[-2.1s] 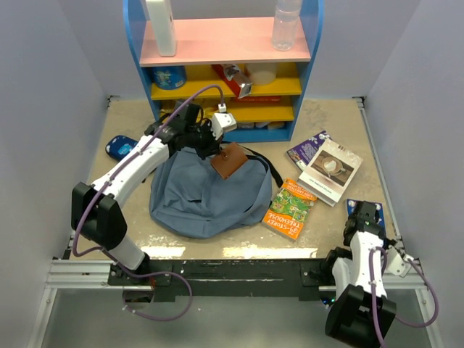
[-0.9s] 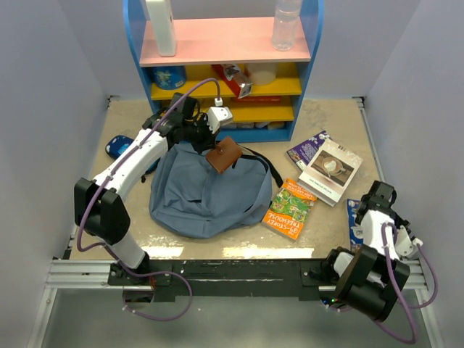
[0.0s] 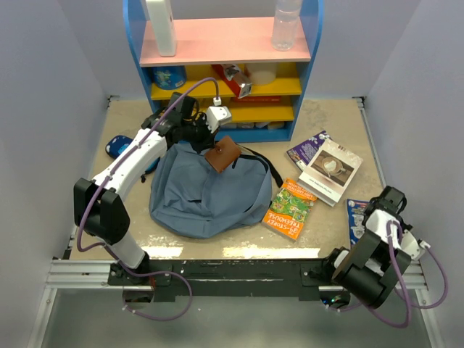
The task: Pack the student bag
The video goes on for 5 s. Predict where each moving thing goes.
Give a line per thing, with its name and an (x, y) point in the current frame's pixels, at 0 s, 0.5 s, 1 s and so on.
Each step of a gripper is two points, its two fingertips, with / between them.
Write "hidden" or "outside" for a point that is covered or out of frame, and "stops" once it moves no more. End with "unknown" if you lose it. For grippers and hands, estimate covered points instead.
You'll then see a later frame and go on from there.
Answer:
brown leather wallet: (223, 154) (219, 149) (218, 146) (216, 145) (216, 144) (217, 148) (221, 155) (224, 158) (228, 158) (236, 165) (243, 173)
blue-grey backpack: (210, 191) (210, 191) (210, 191) (207, 190) (200, 190) (196, 190) stops
orange Treehouse book: (289, 209) (289, 209) (289, 209) (287, 209) (279, 208) (275, 208) stops
blue paperback book: (366, 226) (365, 226) (361, 225) (348, 222) (324, 214) (313, 209) (311, 208) stops
white book with coffee cup cover: (330, 171) (330, 171) (330, 171) (326, 169) (316, 162) (310, 159) stops
robot's left gripper: (214, 145)/(214, 146) (210, 140)/(210, 140) (208, 139)/(208, 139) (207, 136)/(207, 136) (205, 134)/(205, 134) (204, 144)/(204, 144) (203, 155)/(203, 155) (215, 148)/(215, 149) (214, 149)/(214, 149) (172, 144)/(184, 154) (178, 174)/(187, 183)
robot's right gripper: (396, 232)/(396, 232) (390, 232)/(389, 233) (383, 231)/(383, 232) (376, 229)/(375, 229) (348, 219)/(348, 219) (326, 187)/(326, 187) (304, 156)/(315, 168) (225, 165)/(237, 164) (222, 163)/(222, 163) (234, 168)/(234, 168) (241, 180)/(241, 180)

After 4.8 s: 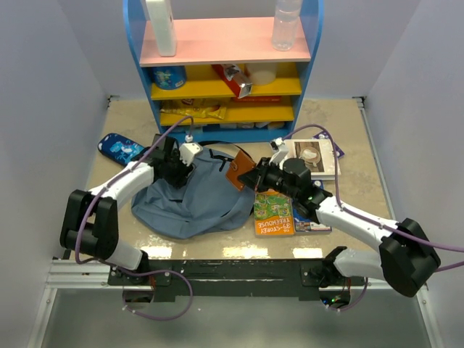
brown leather wallet: (241, 170) (242, 178) (234, 186) (227, 189) (236, 191) (241, 195) (242, 198) stops
robot's left gripper: (176, 174)/(185, 183) (181, 174)/(193, 186) (186, 183)/(186, 183) (185, 157)/(185, 157) (187, 182)/(187, 182) (202, 188)/(202, 188) (204, 189)/(205, 190) (192, 179)/(198, 184) (188, 172)/(204, 186) (191, 172)/(201, 181) (189, 170)/(200, 179)
robot's right gripper: (239, 177)/(239, 177) (243, 188)/(243, 188) (235, 192)/(235, 192) (214, 190)/(214, 190) (235, 195)/(235, 195) (239, 199)/(239, 199) (240, 204)/(241, 204) stops

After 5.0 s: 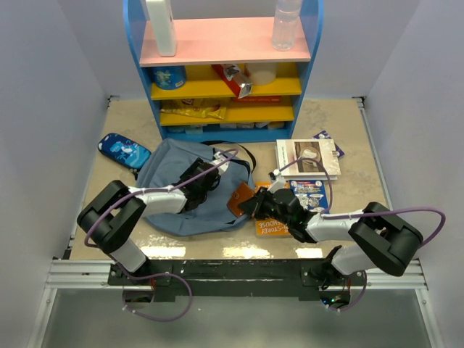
brown leather wallet: (241, 199) (241, 200) (235, 195) (216, 183) (205, 185) (204, 182) (195, 188) (193, 187) stops
robot's left gripper: (189, 170)/(200, 179) (192, 172)/(193, 172) (189, 164)/(190, 164) (193, 166)/(193, 166) (192, 167)/(192, 167) (194, 168)/(194, 168) (192, 172)/(192, 173) (193, 173)/(194, 173) (196, 171)/(196, 171) stops
robot's right gripper: (239, 206)/(239, 206) (239, 206)/(239, 206) (238, 206)/(238, 206) (210, 186)/(210, 186) (203, 192)/(204, 192) (202, 182)/(202, 182) (187, 196)/(187, 196) (177, 193)/(187, 193) (200, 190)/(201, 190) (194, 190)/(194, 190) (195, 181)/(195, 181)

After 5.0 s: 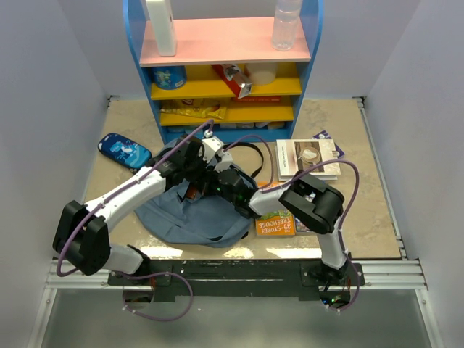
robot's left gripper: (196, 170)/(196, 170) (196, 170)/(197, 170) (198, 170)/(198, 171) (200, 172)/(200, 172) (200, 172)/(200, 172) (199, 170)/(200, 171) (193, 164)/(204, 174) (150, 151)/(168, 164) (163, 181)/(171, 192) (166, 184)/(168, 187) (165, 185)/(167, 188)
robot's right gripper: (194, 181)/(194, 181) (201, 187)/(201, 187) (204, 189)/(204, 189) (183, 212)/(191, 205) (176, 202)/(189, 193) (179, 198)/(182, 196) (181, 197)/(181, 197) (180, 196)/(180, 196) (176, 190)/(176, 190) (172, 192)/(173, 191) (173, 189)/(173, 189)

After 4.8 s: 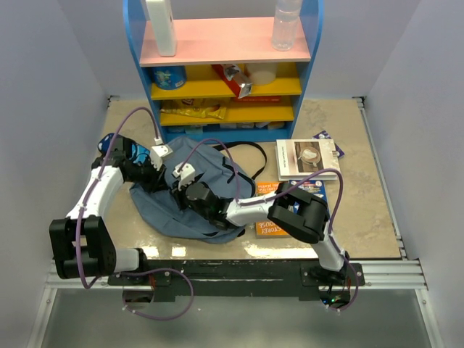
blue-grey backpack: (193, 191) (192, 191) (191, 191) (194, 190) (195, 190) (195, 190) (193, 191) (190, 191) (185, 196) stops
robot's left gripper: (166, 185)/(168, 187) (164, 190)/(168, 197) (170, 186)/(177, 197) (171, 188)/(177, 201) (179, 187)/(184, 197) (183, 192)/(183, 192) (176, 194)/(176, 194) (174, 201)/(174, 201) (168, 201)/(169, 205) (178, 160)/(184, 173) (193, 172)/(199, 184)
robot's right gripper: (171, 190)/(171, 190) (175, 181)/(175, 181) (172, 177)/(172, 177) (181, 170)/(181, 170) (181, 170)/(181, 170) (183, 170)/(183, 170) (193, 159)/(193, 159) (204, 151)/(204, 151) (220, 143)/(232, 141) (215, 169)/(226, 167) (219, 184)/(228, 184)

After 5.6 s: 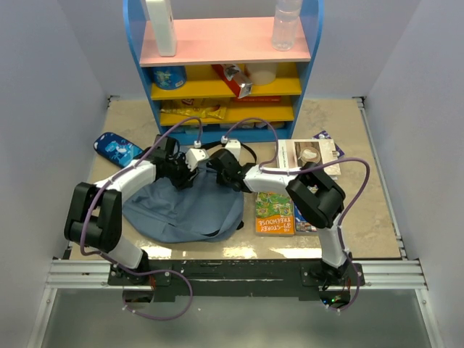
blue-grey backpack: (185, 196) (185, 200) (186, 204) (190, 205) (194, 204) (193, 204) (193, 203) (192, 204) (191, 206) stops
robot's left gripper: (188, 178)/(192, 186) (190, 171)/(195, 180) (208, 162)/(211, 174) (215, 165)/(216, 179) (222, 170)/(222, 172) (218, 171)/(219, 173) (219, 168)/(219, 169) (217, 169)/(217, 171) stops
robot's right gripper: (222, 176)/(224, 176) (222, 169)/(222, 169) (223, 174)/(223, 174) (222, 174)/(222, 174) (232, 172)/(232, 172) (254, 165)/(254, 165) (219, 185)/(228, 184) (223, 174)/(230, 175) (220, 173)/(224, 174) (215, 174)/(223, 176) (225, 176)/(225, 176)

